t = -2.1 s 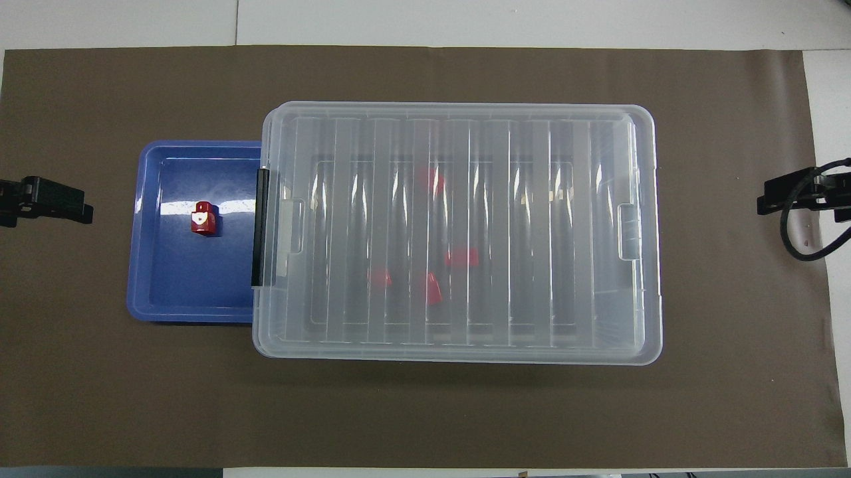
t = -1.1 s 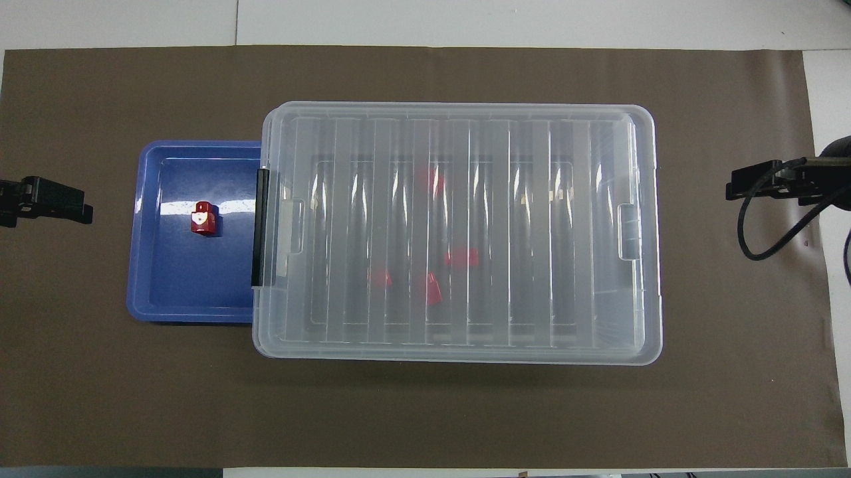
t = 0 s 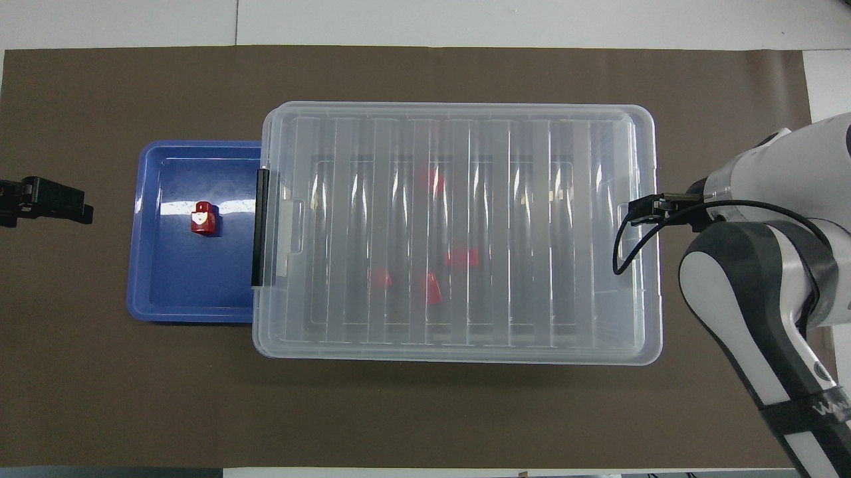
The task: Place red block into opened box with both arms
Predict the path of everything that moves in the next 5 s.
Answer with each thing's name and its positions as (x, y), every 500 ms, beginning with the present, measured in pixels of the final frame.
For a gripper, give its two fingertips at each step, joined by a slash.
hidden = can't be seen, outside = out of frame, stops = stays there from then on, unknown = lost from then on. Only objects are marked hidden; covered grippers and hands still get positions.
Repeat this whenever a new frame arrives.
clear plastic lid: (459, 232) (460, 232) (505, 232) (535, 234) (563, 234) (584, 234) (605, 235) (610, 235) stops
red block: (203, 218) (203, 218) (203, 218) (203, 218) (203, 218) (201, 216) (187, 210) (158, 202) hidden hidden hidden
robot's left gripper: (79, 213)/(7, 217) (96, 210)/(26, 209) (154, 213)/(93, 210) (196, 223)/(144, 220) (214, 222)/(169, 220) (214, 221)/(184, 220) (195, 214)/(178, 214) (143, 209)/(122, 208) (252, 216)/(229, 216) (347, 219)/(328, 220) (355, 220)/(338, 221)
robot's right gripper: (694, 223)/(638, 217) (712, 226)/(657, 222) (739, 221)/(684, 222) (766, 220)/(711, 225) (797, 223)/(742, 229) (817, 225)/(762, 232) (841, 229)/(786, 237) (848, 230)/(792, 238) outside/(795, 237) outside/(809, 214) outside/(785, 219)

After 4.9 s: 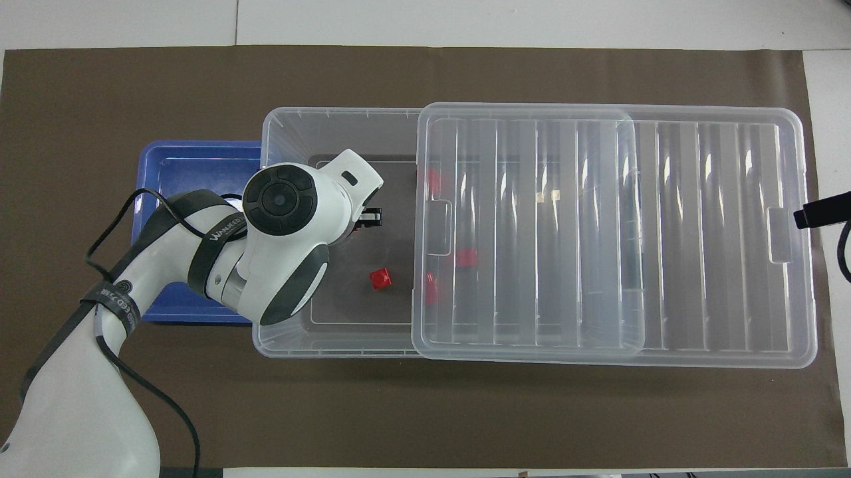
clear plastic lid: (613, 235) (613, 235) (613, 235) (613, 235) (613, 235) (613, 235) (611, 235) (604, 234) (584, 232) (567, 231) (507, 231)
robot's left gripper: (356, 219)/(339, 220) (354, 213)/(337, 215) (357, 211)/(341, 214) (370, 205)/(324, 214) (348, 208)/(294, 219) (293, 201)/(233, 212) (224, 192)/(163, 198) (155, 191)/(90, 192) (81, 201)/(8, 200) (79, 217)/(5, 217) (77, 221)/(2, 221)
robot's right gripper: outside/(792, 220) outside/(781, 218) outside/(781, 219) outside/(781, 219) outside/(782, 217) (841, 211)/(826, 213) (850, 223)/(850, 223) (800, 218)/(799, 218) (771, 212)/(770, 212) (730, 212)/(729, 212) (697, 213)/(697, 213)

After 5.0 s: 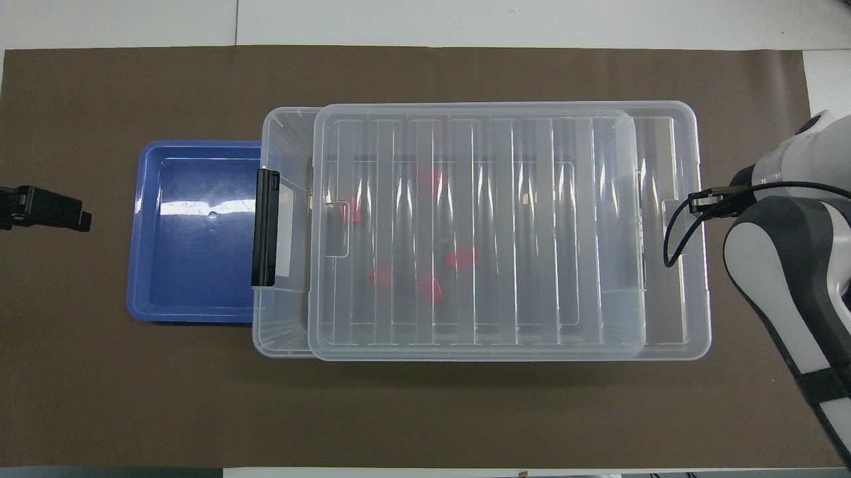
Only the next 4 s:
clear plastic lid: (508, 231) (494, 232) (470, 232) (461, 232) stops
robot's left gripper: (77, 221)/(2, 220) (73, 223)/outside (63, 225)/outside (49, 230)/outside (39, 233)/outside (39, 234)/outside (37, 237)/outside (68, 217)/outside (82, 217)/(8, 215)
robot's right gripper: (699, 213)/(698, 213) (673, 215)/(673, 215) (657, 217)/(656, 217) (674, 212)/(673, 212) (754, 227)/(748, 227) (828, 221)/(779, 216) (827, 219)/(754, 215) (835, 221)/(760, 217) (840, 218)/(766, 212)

